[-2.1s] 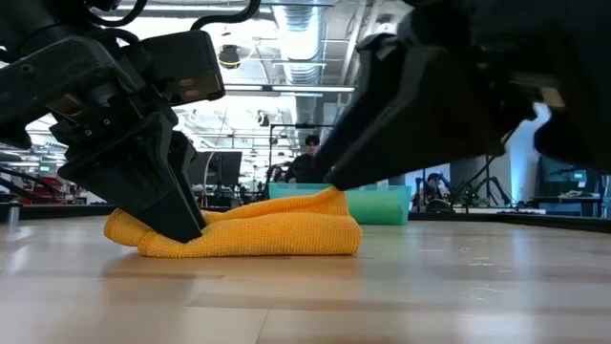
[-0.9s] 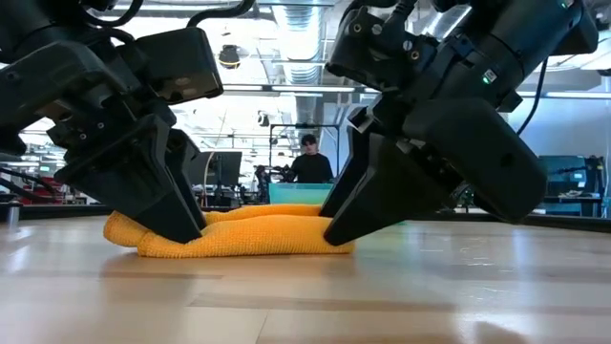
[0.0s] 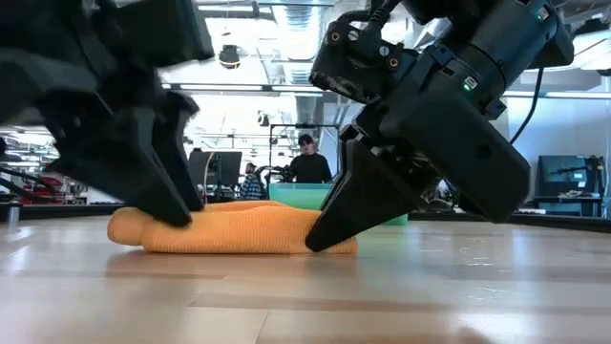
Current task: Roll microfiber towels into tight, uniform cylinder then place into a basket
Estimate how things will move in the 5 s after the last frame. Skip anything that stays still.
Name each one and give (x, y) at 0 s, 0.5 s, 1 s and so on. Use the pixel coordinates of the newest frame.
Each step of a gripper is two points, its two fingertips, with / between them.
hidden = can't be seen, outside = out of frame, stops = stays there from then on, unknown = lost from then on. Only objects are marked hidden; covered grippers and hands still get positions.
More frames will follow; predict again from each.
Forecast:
orange microfiber towel: (232, 228) (223, 227) (223, 227) (223, 227) (225, 227) (216, 226) (206, 226) (199, 212) (194, 234) (193, 236) (199, 232)
robot's left gripper: (199, 214)/(185, 227) (194, 58)/(179, 71) (192, 49)/(173, 63) (186, 156)/(163, 170) (186, 229)/(152, 271) (187, 235)/(174, 261) (132, 243)/(129, 245) (41, 218)/(38, 217) (43, 262)/(40, 261) (45, 264)/(30, 263) (25, 252)/outside
robot's right gripper: (323, 275)/(322, 274) (313, 272)/(313, 271) (314, 273)/(314, 271) (314, 273)/(314, 271) (314, 274)/(314, 272) (318, 280)/(318, 278) (313, 271)/(312, 270) (383, 218)/(380, 224) (347, 270)/(348, 274) (338, 268)/(340, 272) (346, 272)/(347, 275)

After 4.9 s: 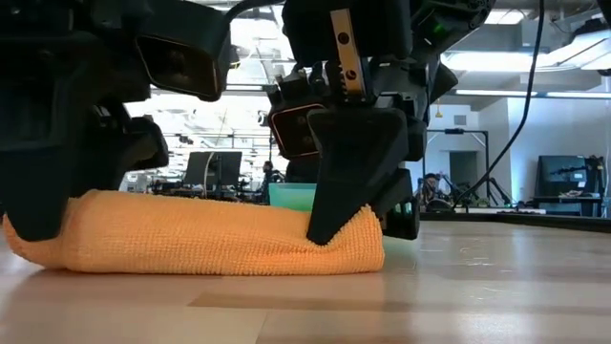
orange microfiber towel: (193, 237) (204, 226) (208, 229) (223, 222) (232, 217) (225, 227) (234, 240) (233, 239) (233, 236) (231, 233) (229, 230)
robot's left gripper: (33, 266)/outside (14, 105)/outside (146, 198)/(87, 195) (138, 226)/(113, 236) (166, 114)/(136, 110) (180, 160)/(153, 165) (170, 213)/(157, 226) (153, 237)/(139, 249) (149, 240)/(134, 253) stops
robot's right gripper: (340, 271)/(341, 274) (344, 272)/(345, 275) (341, 270)/(342, 273) (339, 269)/(340, 272) (340, 269)/(341, 273) (340, 270)/(341, 273) (340, 269)/(342, 275) (325, 257)/(338, 283) (330, 233)/(348, 268) (359, 151)/(365, 176) (302, 147)/(303, 174)

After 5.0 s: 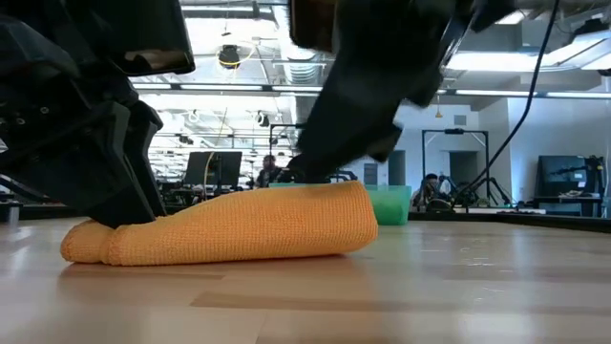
orange microfiber towel: (229, 230) (225, 234) (238, 229) (246, 224) (246, 222) (244, 231) (245, 230) (246, 226) (246, 226) (246, 225) (246, 219)
robot's left gripper: (148, 243)/(134, 256) (147, 244)/(133, 257) (161, 207)/(152, 219) (187, 118)/(184, 122) (231, 161)/(234, 169) (189, 225)/(186, 237) (183, 240)/(177, 255) (186, 241)/(179, 257) stops
robot's right gripper: (302, 147)/(303, 174) (305, 223)/(316, 233) (326, 236)/(336, 243) (325, 237)/(334, 243) (324, 237)/(333, 243) (322, 236)/(332, 243) (323, 228)/(343, 245) (355, 76)/(355, 100) (360, 187)/(324, 153) (336, 235)/(317, 197) (341, 229)/(323, 195)

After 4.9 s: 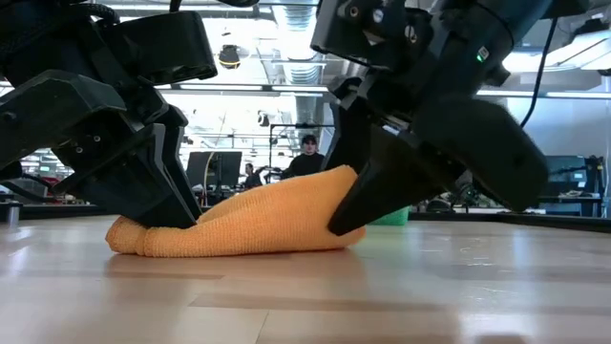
orange microfiber towel: (246, 221) (247, 218) (247, 222) (245, 224) (245, 224) (242, 227) (237, 232) (237, 231) (232, 228) (228, 226) (228, 225)
robot's left gripper: (184, 244)/(176, 260) (184, 244)/(175, 261) (184, 244)/(176, 260) (184, 244)/(176, 260) (184, 244)/(176, 260) (184, 244)/(175, 260) (184, 244)/(175, 260) (183, 244)/(174, 261) (187, 237)/(172, 265) (175, 178)/(140, 196) (182, 111)/(138, 130)
robot's right gripper: (333, 235)/(315, 202) (367, 182)/(342, 150) (333, 193)/(309, 166) (341, 222)/(318, 193) (321, 158)/(297, 140) (324, 262)/(307, 224) (344, 266)/(332, 231) (340, 263)/(337, 252) (336, 259)/(335, 253) (331, 259)/(330, 254) (329, 259)/(329, 254)

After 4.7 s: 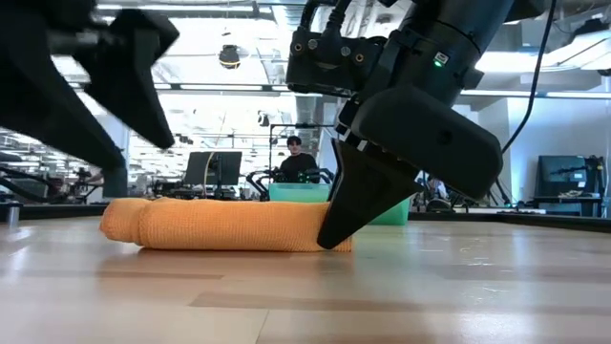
orange microfiber towel: (226, 225) (229, 225) (232, 226) (236, 225) (221, 224) (202, 223) (183, 222) (174, 219) (178, 226) (181, 235) (183, 234)
robot's left gripper: (169, 149)/(121, 169) (182, 170)/(140, 208) (190, 208)/(164, 245) (177, 244)/(162, 269) (132, 248)/(126, 253) outside outside (5, 235)/outside outside (8, 247)/outside (63, 240)/outside
robot's right gripper: (330, 259)/(329, 254) (329, 259)/(329, 254) (328, 259)/(328, 254) (332, 263)/(331, 258) (339, 270)/(336, 265) (385, 241)/(370, 246) (374, 251)/(370, 261) (337, 217)/(340, 229) (365, 240)/(370, 254) (369, 299)/(373, 310) (364, 301)/(368, 311)

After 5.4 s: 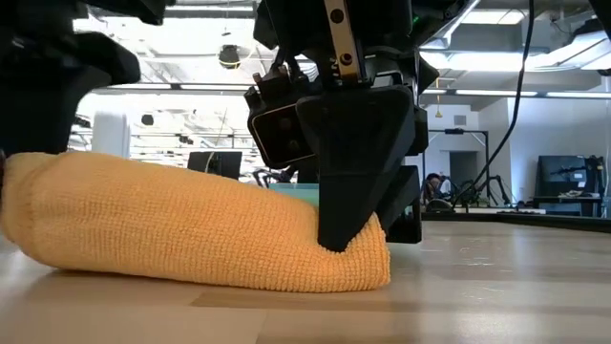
orange microfiber towel: (191, 225) (185, 225) (188, 226) (192, 237) (190, 231) (189, 233) (194, 244) (180, 245) (181, 240) (189, 235) (214, 231)
robot's left gripper: (32, 201)/outside (40, 44)/outside (177, 169)/(131, 181) (140, 244)/(95, 267) (148, 142)/(108, 146) (185, 145)/(125, 140) (156, 241)/(113, 252) (89, 286)/(31, 303) (96, 289)/(60, 299) (113, 284)/(88, 292) (166, 265)/(154, 270)
robot's right gripper: (363, 301)/(368, 312) (361, 301)/(365, 311) (361, 300)/(365, 311) (362, 296)/(367, 308) (366, 296)/(370, 308) (367, 296)/(371, 308) (365, 296)/(370, 308) (329, 284)/(342, 315) (341, 225)/(350, 277) (434, 199)/(423, 217) (523, 270)/(490, 273)

